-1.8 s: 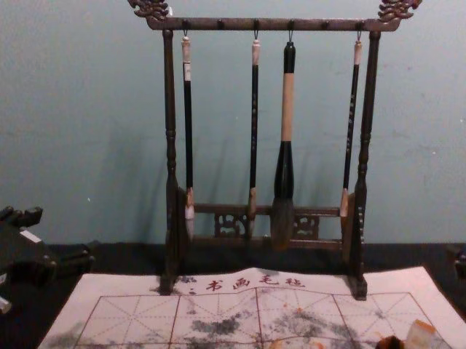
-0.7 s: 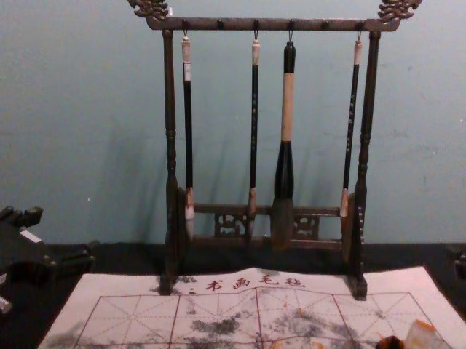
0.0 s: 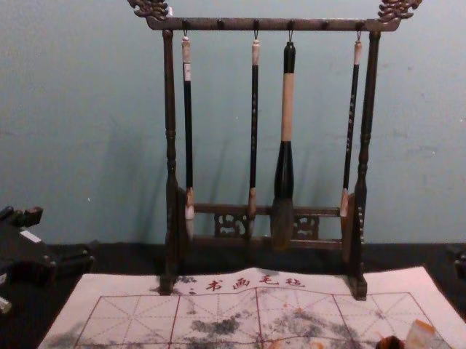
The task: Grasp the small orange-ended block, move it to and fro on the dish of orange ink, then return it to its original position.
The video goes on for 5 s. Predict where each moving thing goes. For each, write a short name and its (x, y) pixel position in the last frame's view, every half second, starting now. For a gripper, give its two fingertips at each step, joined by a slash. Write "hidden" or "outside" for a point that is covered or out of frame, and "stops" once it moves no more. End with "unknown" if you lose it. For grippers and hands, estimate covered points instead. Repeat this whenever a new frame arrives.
robot's right gripper: (453, 250)/outside (451, 248)/outside (450, 231)/outside (461, 278)/outside (440, 336)/outside (426, 339)/(456, 299) (414, 346)/(443, 309) (409, 348)/(438, 313) (409, 348)/(438, 313) (412, 342)/(432, 318) (422, 334)/(428, 326)

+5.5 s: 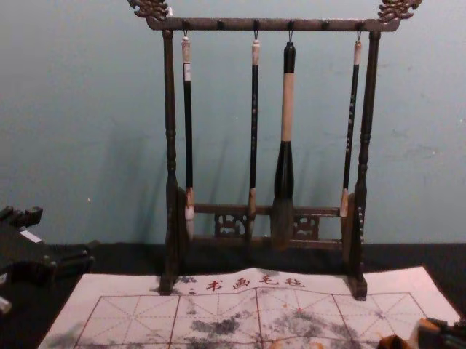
small orange-ended block: (416, 348) (413, 343) (411, 336) (416, 319) (413, 286) (371, 288) (333, 314) (312, 345) (291, 348) (278, 348) (271, 348)
robot's right gripper: (425, 332)/(429, 328) (424, 330)/(428, 326) (418, 318)/(421, 314) (426, 301)/(430, 296) (427, 254)/(431, 250) (378, 264)/(382, 259) (338, 291)/(341, 285) (314, 334)/(316, 326) (292, 346)/(295, 338) (275, 347)/(278, 338) (272, 339)/(275, 331)

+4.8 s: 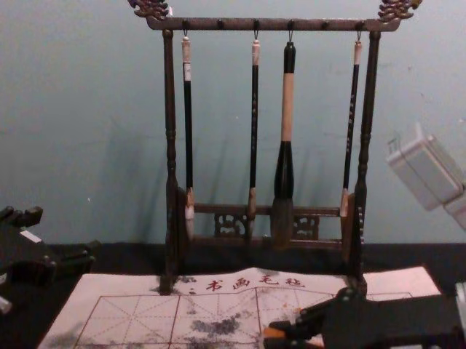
small orange-ended block: (270, 348) (272, 348) (274, 348) (276, 348) (263, 348) (271, 345) (280, 345) (278, 348) (273, 348) (280, 345) (286, 345)
robot's right gripper: (271, 344)/(274, 336) (279, 330)/(281, 322) (292, 332)/(294, 324) (276, 347)/(278, 338) (261, 343)/(263, 335) (269, 325)/(271, 318) (292, 328)/(294, 320) (287, 348)/(289, 340) (270, 342)/(272, 334) (280, 324)/(283, 317) (303, 334)/(305, 326)

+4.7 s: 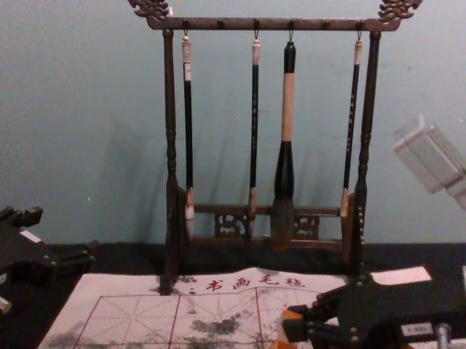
small orange-ended block: (286, 343) (285, 346) (284, 348) (279, 348) (287, 347) (294, 344) (301, 336) (338, 310) (390, 299) (416, 312) (418, 320)
robot's right gripper: (289, 326)/(292, 319) (305, 338)/(307, 330) (288, 348)/(290, 340) (279, 340)/(282, 332) (287, 329)/(289, 322) (300, 328)/(302, 320) (298, 320)/(300, 313) (339, 285)/(342, 278) (396, 276)/(399, 270) (423, 289)/(426, 283) (425, 296)/(428, 290)

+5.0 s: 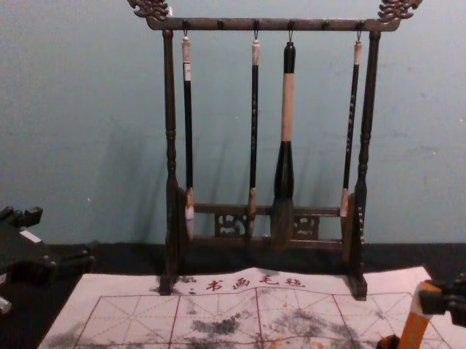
small orange-ended block: (418, 320) (411, 328) (405, 337) (398, 348) (398, 348) (398, 348) (400, 348) stops
robot's right gripper: (425, 296)/(428, 290) (418, 304)/(420, 298) (409, 318)/(411, 312) (402, 334)/(405, 327) (402, 336)/(404, 330) (402, 337)/(405, 331) (398, 347)/(404, 329) outside/(407, 316) (390, 345)/(411, 296) (427, 224)/outside outside

